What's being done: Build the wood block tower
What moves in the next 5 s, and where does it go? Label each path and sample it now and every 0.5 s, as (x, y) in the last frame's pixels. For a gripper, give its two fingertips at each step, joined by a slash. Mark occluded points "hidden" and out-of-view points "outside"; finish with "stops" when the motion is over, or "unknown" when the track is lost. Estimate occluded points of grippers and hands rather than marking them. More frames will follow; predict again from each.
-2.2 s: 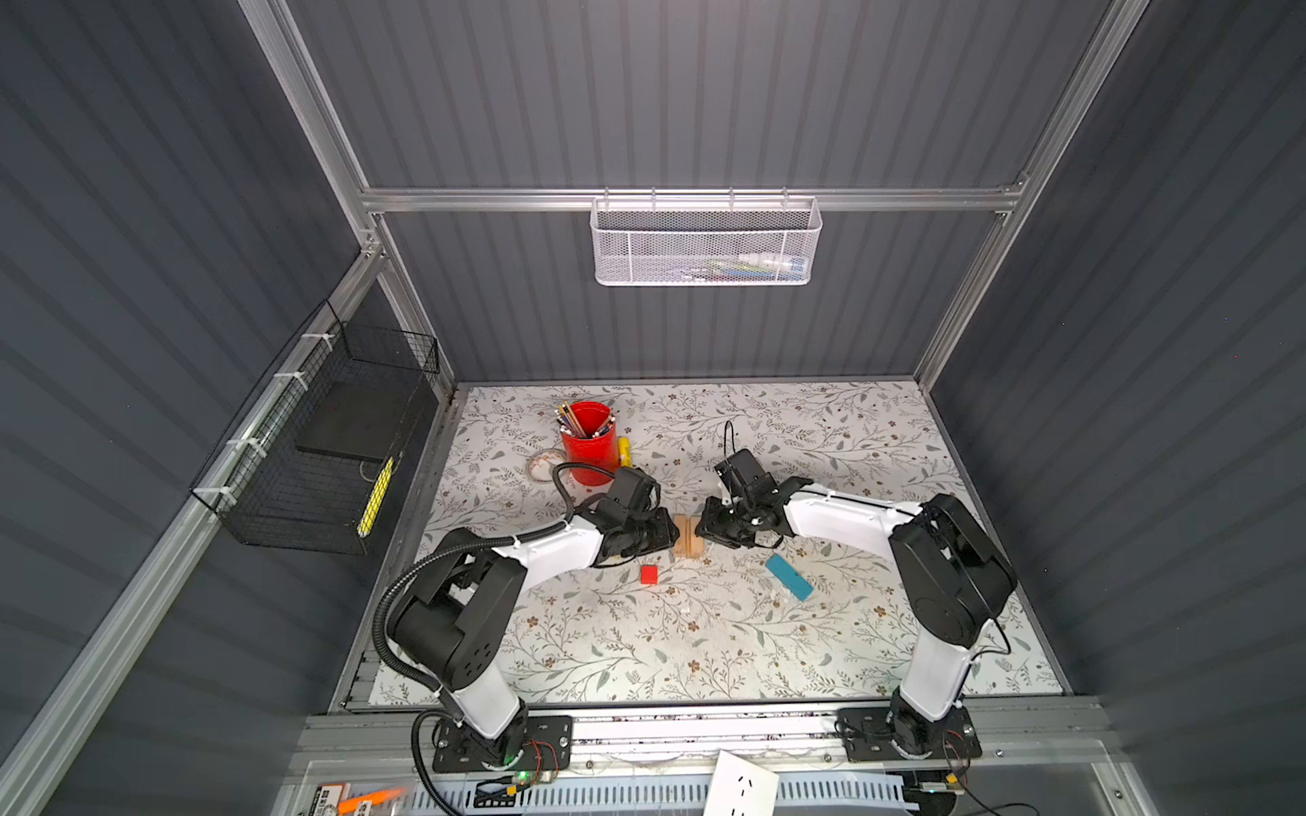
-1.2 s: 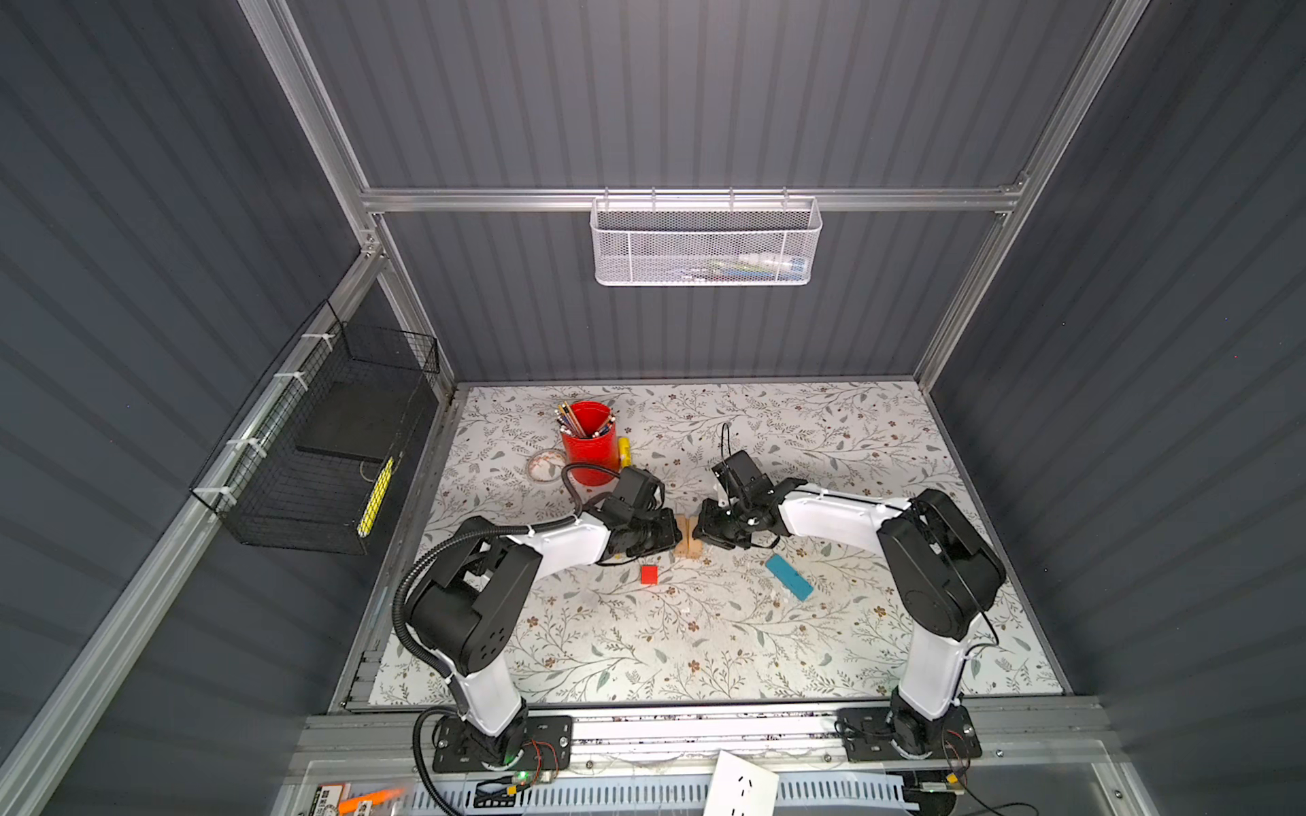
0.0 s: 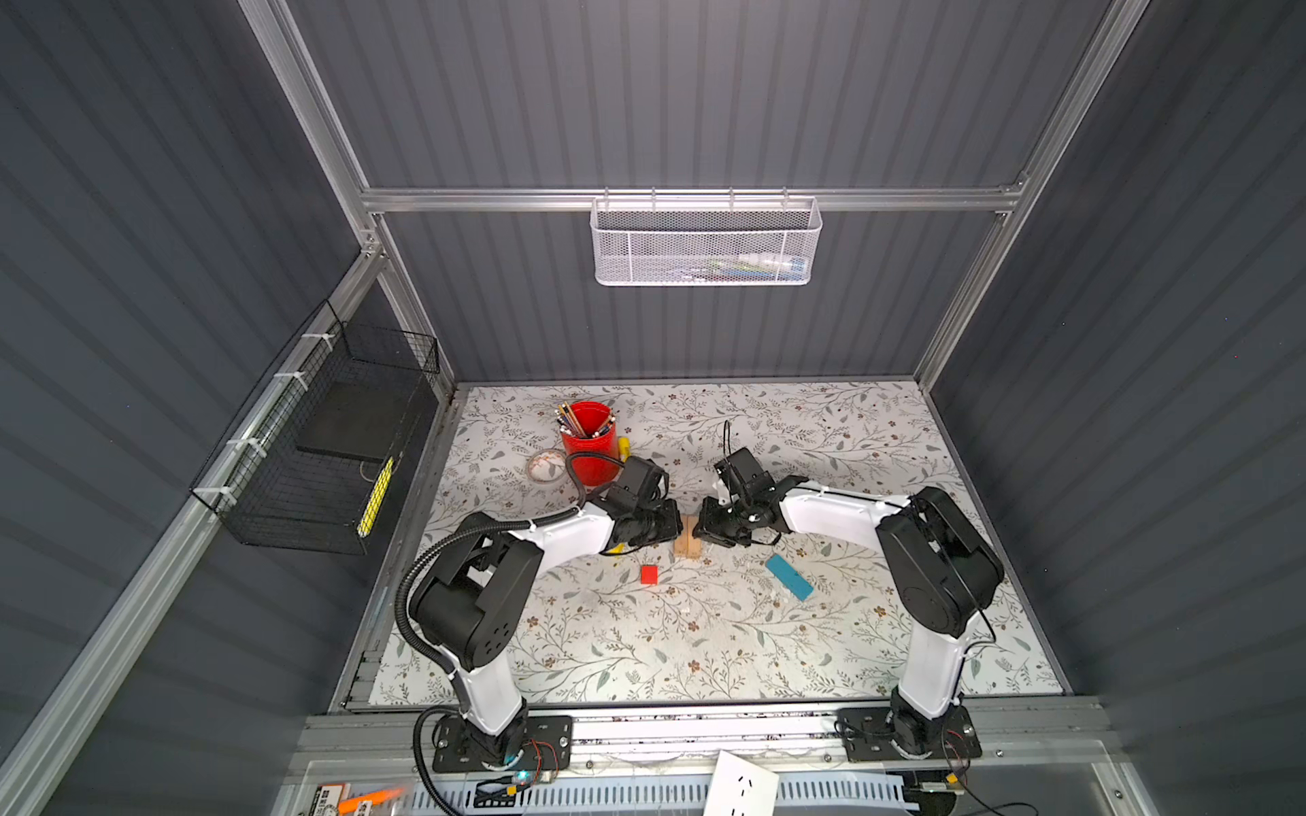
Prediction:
long teal block: (790, 577) (790, 577) (790, 577) (790, 577) (790, 577) (788, 578) (782, 582) (775, 587) (773, 588) (770, 584) (735, 554)
robot's left gripper: (676, 528)/(682, 526) (675, 527)/(680, 526) (670, 521)/(682, 518) (657, 525)/(678, 521) (671, 542)/(700, 541) (664, 540)/(696, 538) (656, 543)/(689, 541) (655, 542)/(689, 540) (654, 541)/(688, 540) (651, 541)/(685, 540) (631, 535)/(667, 532)
robot's right gripper: (692, 534)/(700, 537) (692, 533)/(699, 536) (699, 519)/(713, 523) (754, 535)/(783, 540) (768, 557)/(808, 564) (757, 567)/(798, 571) (749, 588)/(785, 584) (756, 580)/(783, 581) (759, 580)/(782, 582) (761, 579)/(778, 580) (730, 546)/(746, 548)

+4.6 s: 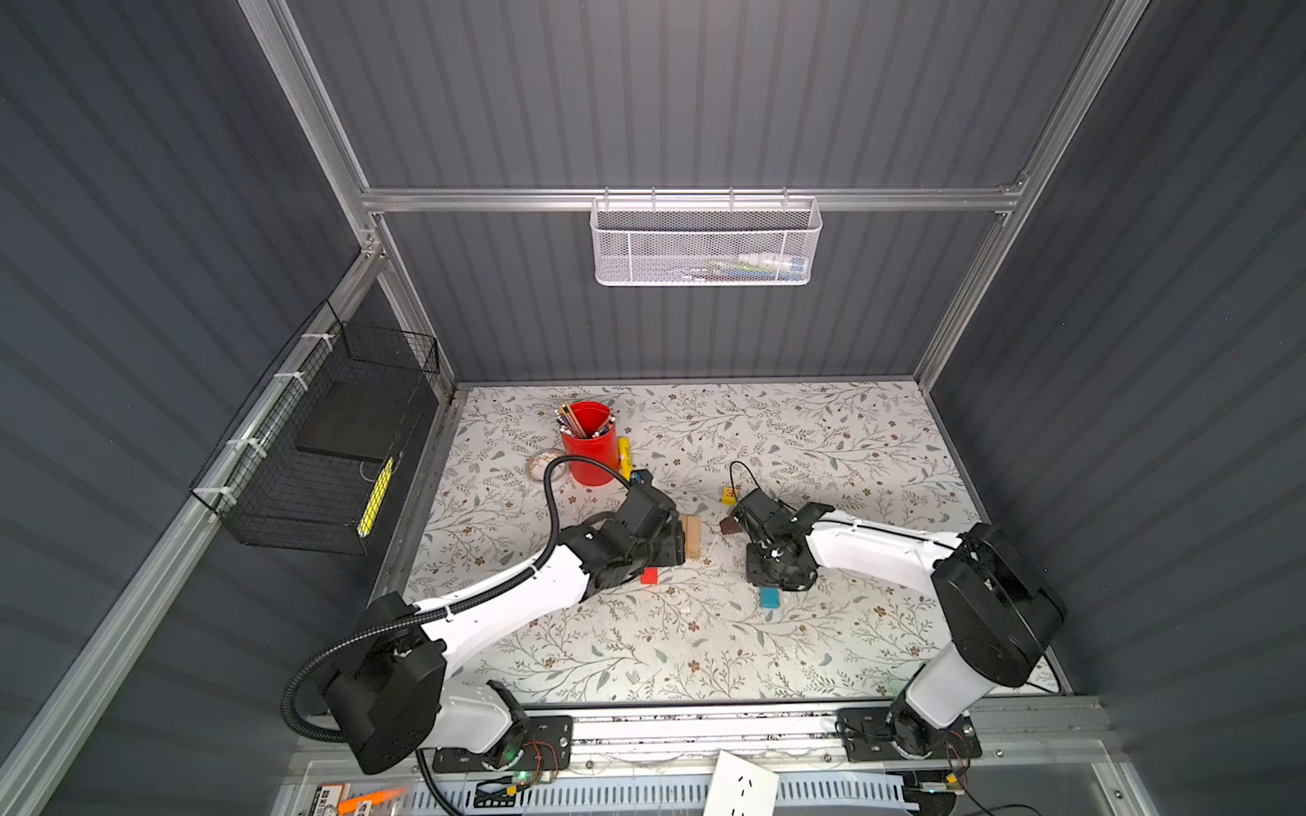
long teal block: (769, 583) (727, 547) (694, 530) stops
robot's left gripper: (649, 539)/(684, 538) (622, 535)/(658, 532) (598, 541)/(635, 534) (597, 541)/(634, 534) (596, 541)/(633, 534) (596, 541)/(634, 534) (596, 542)/(634, 533) (596, 542)/(634, 533) (596, 542)/(634, 533) (594, 544)/(633, 536) (610, 539)/(651, 534)
robot's right gripper: (759, 576)/(776, 577) (717, 538)/(734, 539) (683, 522)/(699, 522) (681, 523)/(697, 524) (678, 523)/(693, 524) (678, 525)/(694, 525) (677, 524)/(695, 525) (677, 523)/(694, 524) (675, 522)/(695, 523) (685, 496)/(717, 497) (716, 491)/(751, 494)

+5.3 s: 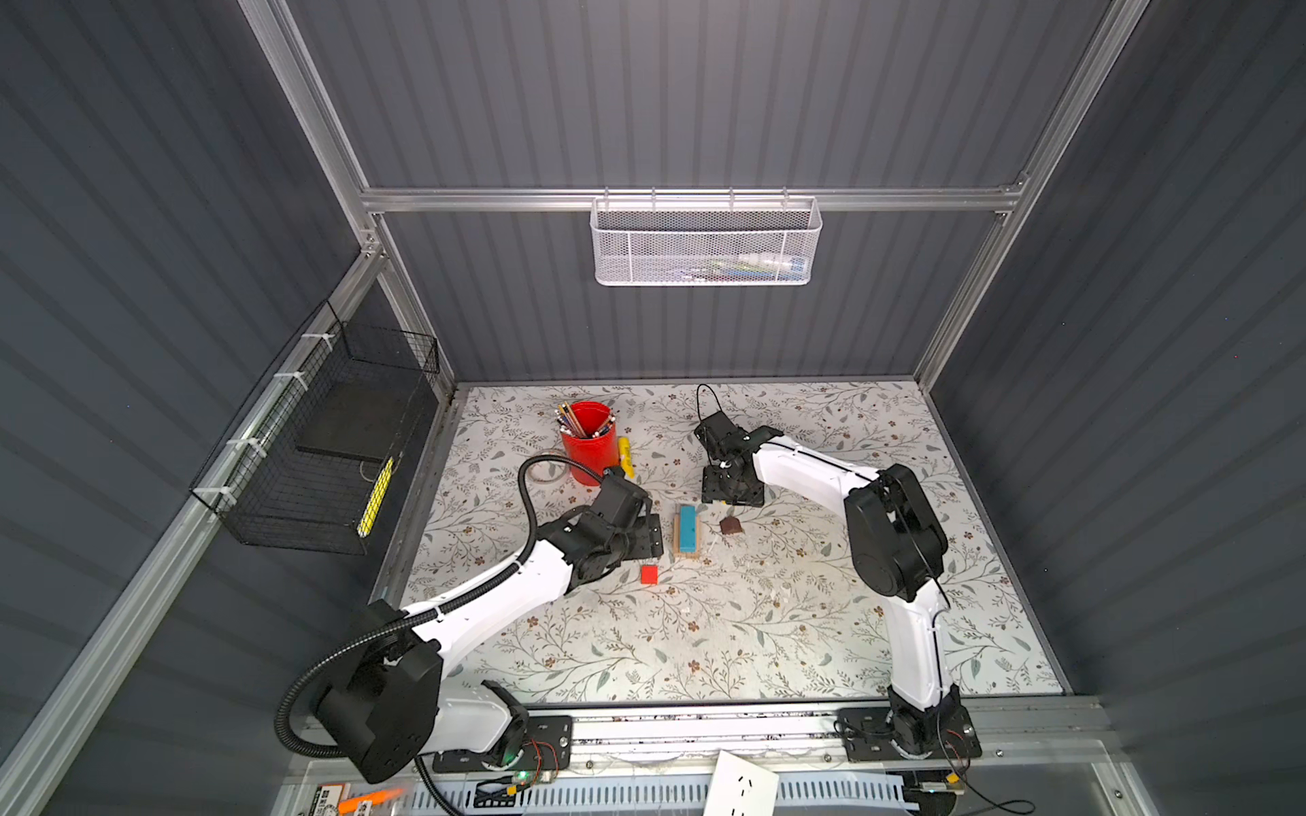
robot's left gripper: (618, 536)/(659, 531) (620, 531)/(661, 527) (619, 531)/(661, 527) (619, 531)/(661, 527) (609, 526)/(652, 520) (590, 541)/(634, 532) (582, 545)/(627, 536) (580, 546)/(626, 536) (580, 546)/(626, 536) (581, 546)/(627, 534) (593, 548)/(640, 530)
robot's right gripper: (710, 496)/(744, 498) (710, 496)/(740, 499) (713, 497)/(737, 499) (720, 497)/(734, 498) (723, 490)/(738, 492) (696, 515)/(711, 516) (679, 527)/(695, 527) (676, 526)/(696, 527) (672, 525)/(697, 526) (681, 513)/(718, 513) (711, 529)/(760, 522)

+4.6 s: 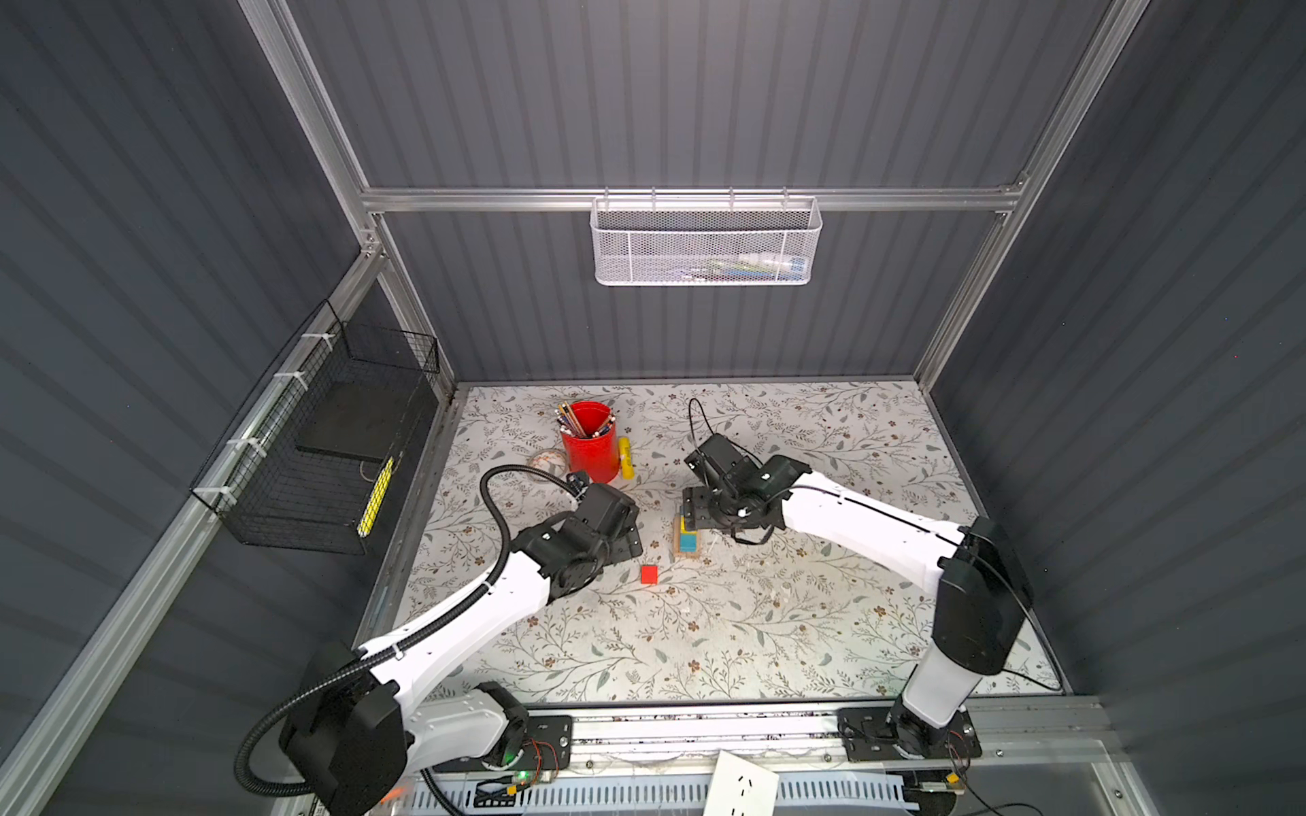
robot's left gripper: (583, 544)/(630, 531) (596, 549)/(642, 530) (603, 560)/(641, 537) (609, 550)/(635, 533) (612, 547)/(630, 537) (615, 547)/(628, 542) (621, 535)/(635, 531) (678, 519)/(694, 518) stops
robot's right gripper: (686, 514)/(727, 513) (717, 532)/(766, 524) (725, 528)/(771, 520) (731, 525)/(777, 518) (731, 526)/(777, 519) (730, 527)/(775, 521) (735, 522)/(781, 519) (750, 523)/(795, 529) (759, 522)/(803, 532) stops

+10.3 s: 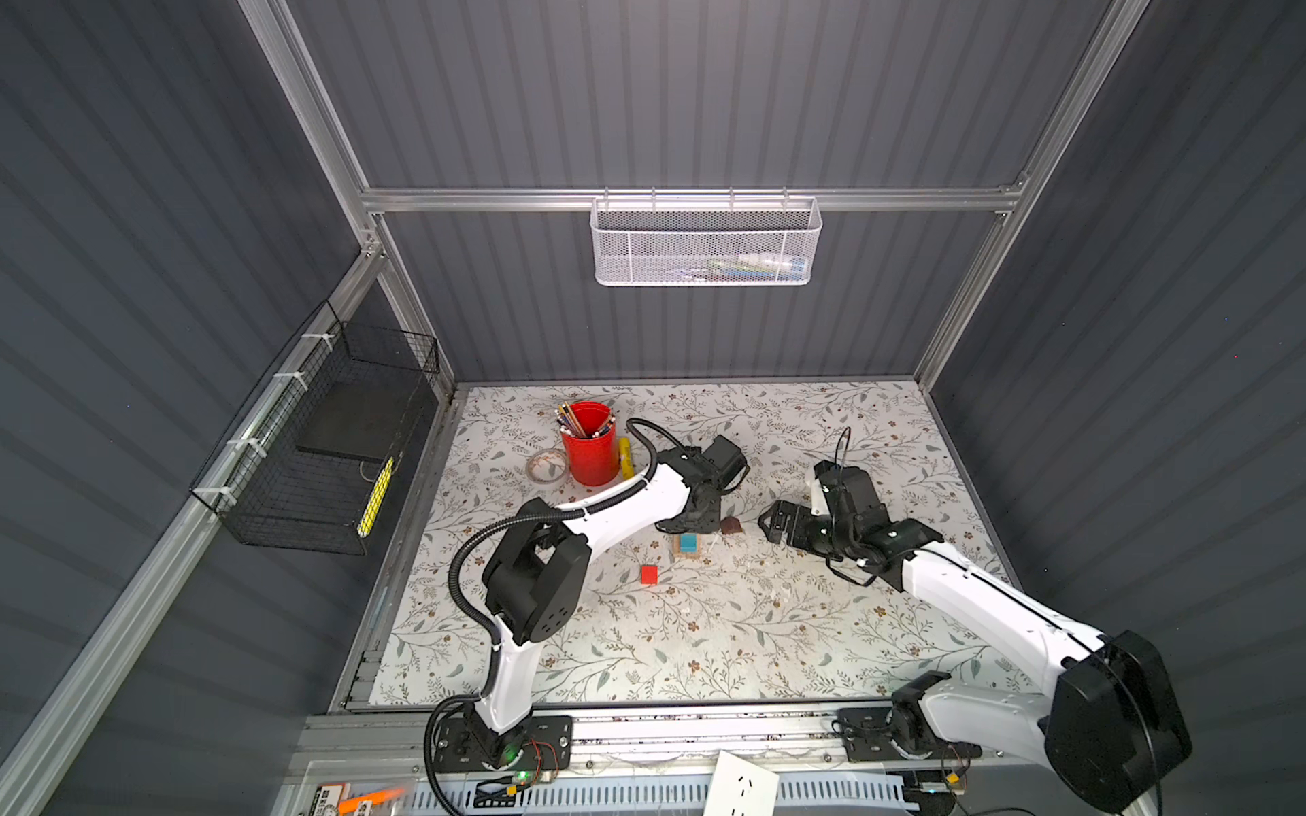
robot's left gripper: (681, 522)/(699, 523) (675, 514)/(707, 516) (620, 496)/(676, 497) (549, 542)/(608, 533) (502, 576)/(561, 551) (485, 582)/(545, 553) (484, 582)/(544, 553) (486, 582)/(546, 554) (491, 579)/(550, 551) (494, 572)/(554, 546) (536, 547)/(595, 530)
robot's right gripper: (760, 521)/(803, 534) (761, 521)/(804, 533) (734, 520)/(780, 519) (657, 570)/(705, 554) (628, 574)/(671, 560) (629, 582)/(664, 570) (632, 582)/(657, 573) (631, 580)/(649, 572) (634, 580)/(648, 573) (642, 536)/(657, 529) (685, 503)/(702, 501)

